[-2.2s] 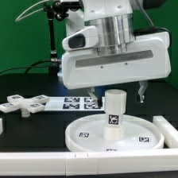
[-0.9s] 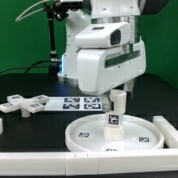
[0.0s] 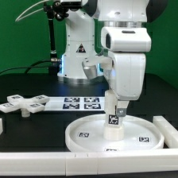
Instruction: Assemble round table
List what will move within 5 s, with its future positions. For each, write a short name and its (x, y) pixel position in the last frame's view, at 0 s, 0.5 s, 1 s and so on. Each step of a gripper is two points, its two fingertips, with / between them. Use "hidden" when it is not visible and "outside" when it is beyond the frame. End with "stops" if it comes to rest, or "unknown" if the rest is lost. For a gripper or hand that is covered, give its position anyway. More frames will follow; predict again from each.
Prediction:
gripper: (120, 114)/(114, 104) (123, 114)/(110, 104) (121, 113)/(110, 106) (119, 112)/(111, 106) (115, 113)/(114, 106) (110, 112)/(118, 106) (109, 111)/(121, 107) (105, 111)/(123, 108) (104, 110)/(124, 110) (104, 110)/(123, 112) (109, 109)/(121, 113)

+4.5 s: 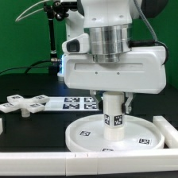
gripper: (104, 110)/(123, 112) (109, 109)/(121, 113) (114, 107)/(119, 114) (113, 105)/(128, 114) (107, 107)/(132, 112) (104, 107)/(136, 106) (103, 109)/(134, 104) (104, 111)/(131, 102) (108, 113)/(126, 102) (117, 113)/(121, 102) (120, 115)/(114, 103)

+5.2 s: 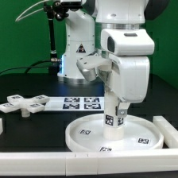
gripper: (120, 115)/(110, 103) (117, 112)/(109, 105) (114, 112)/(111, 105) (109, 112)/(114, 105) (106, 111)/(118, 105) (105, 110)/(122, 106) (104, 109)/(124, 108) (104, 108)/(124, 109) (106, 107)/(124, 110) (110, 106)/(124, 111) (114, 106)/(121, 112)

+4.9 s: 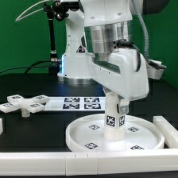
gripper: (112, 106)/(122, 111) (112, 105)/(125, 113) (109, 102)/(138, 104) (100, 102)/(129, 102) (92, 99)/(122, 98) (81, 96)/(110, 94) (64, 94)/(91, 93) (57, 94)/(83, 93) (31, 92)/(57, 92) (26, 92)/(52, 93) (16, 94)/(41, 95)

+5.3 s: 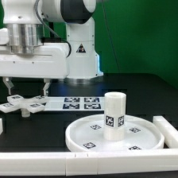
white cross-shaped table base: (24, 104) (24, 104) (24, 104) (24, 104) (25, 104) (25, 104) (27, 104) (41, 101) (71, 92) (84, 87) (100, 79)
gripper: (15, 94)/(40, 95) (12, 97)/(38, 98) (10, 98)/(36, 99) (11, 100)/(37, 101) (12, 102)/(37, 102) (12, 103)/(38, 104) (17, 103)/(35, 104) (30, 101)/(48, 101) (69, 88)/(88, 88) (75, 86)/(94, 85) (89, 79)/(109, 77)

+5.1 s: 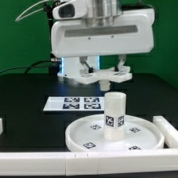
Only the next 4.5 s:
white cross-shaped table base: (104, 76) (108, 74) (116, 74) (115, 77) (114, 84) (113, 87) (113, 88) stops
gripper: (93, 76)/(114, 75) (97, 74)/(118, 73) (104, 73)/(127, 71) (102, 76)/(125, 74) (101, 82)/(124, 80) (101, 86)/(124, 84) (101, 88)/(123, 86) (100, 88)/(123, 86) (100, 87)/(123, 86) (103, 87)/(124, 87)

